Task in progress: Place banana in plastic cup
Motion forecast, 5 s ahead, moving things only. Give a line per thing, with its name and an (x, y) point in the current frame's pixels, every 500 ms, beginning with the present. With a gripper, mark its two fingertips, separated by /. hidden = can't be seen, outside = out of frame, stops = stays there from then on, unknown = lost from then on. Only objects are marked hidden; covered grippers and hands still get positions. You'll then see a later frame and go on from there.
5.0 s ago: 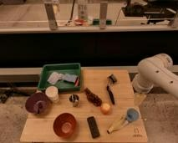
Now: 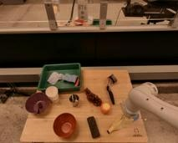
robot's right gripper: (124, 125)/(118, 104) (122, 127)/(117, 106) (120, 130)/(115, 108) (119, 130)/(114, 109) (119, 130)/(114, 109) (118, 128)/(114, 110) (117, 128)/(113, 110) (115, 126)/(113, 112) (115, 124)/(113, 113) (115, 124)/(113, 112) (114, 120)/(113, 114)

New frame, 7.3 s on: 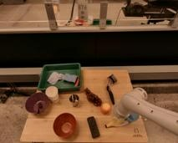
yellow banana: (117, 123) (117, 123) (117, 123) (117, 123) (117, 123) (116, 123) (115, 122) (115, 119) (117, 116) (123, 115) (129, 114)
robot's right gripper: (112, 118)/(112, 111) (112, 122)/(112, 109) (114, 126)/(110, 107) (116, 129)/(110, 109) (118, 128)/(112, 113) (115, 124)/(113, 117) (114, 119)/(113, 117) (113, 116)/(112, 113) (114, 113)/(114, 110) (119, 110)/(118, 107) (126, 110)/(126, 107)

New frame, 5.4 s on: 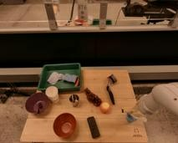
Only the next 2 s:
robot's right gripper: (134, 111)/(134, 107) (132, 119)/(133, 103) (131, 121)/(133, 101) (130, 120)/(134, 101) (131, 120)/(134, 101)

